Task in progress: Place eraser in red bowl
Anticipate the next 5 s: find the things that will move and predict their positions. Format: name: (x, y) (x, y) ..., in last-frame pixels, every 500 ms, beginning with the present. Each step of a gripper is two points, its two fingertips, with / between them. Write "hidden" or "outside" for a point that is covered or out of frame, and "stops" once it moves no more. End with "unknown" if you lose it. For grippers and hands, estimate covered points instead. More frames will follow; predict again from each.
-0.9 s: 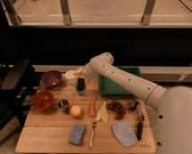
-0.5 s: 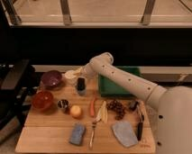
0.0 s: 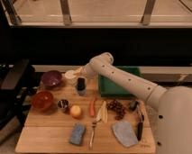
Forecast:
black eraser: (81, 84) (81, 84) (81, 84) (81, 84) (81, 84) (81, 84) (81, 85) (80, 85) (82, 83) (82, 79) (74, 78)
robot's right gripper: (89, 82)/(76, 74) (89, 82)/(76, 74) (89, 82)/(76, 74) (89, 82)/(75, 74) (91, 83)/(76, 77) (91, 82)/(76, 76) (90, 82)/(76, 76) (84, 81)/(79, 79) (83, 78)/(82, 77) (85, 72)/(84, 72) (81, 68)/(80, 67)

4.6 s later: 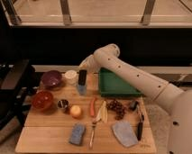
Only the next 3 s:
black eraser: (83, 78) (72, 78) (61, 78) (57, 81) (53, 83) (46, 86) (42, 88)
robot's right gripper: (85, 71)/(84, 70) (79, 68)/(78, 67) (65, 71)/(64, 70) (58, 75)/(57, 75) (58, 75)/(57, 75) (51, 78)/(50, 77) (48, 83)/(40, 79)

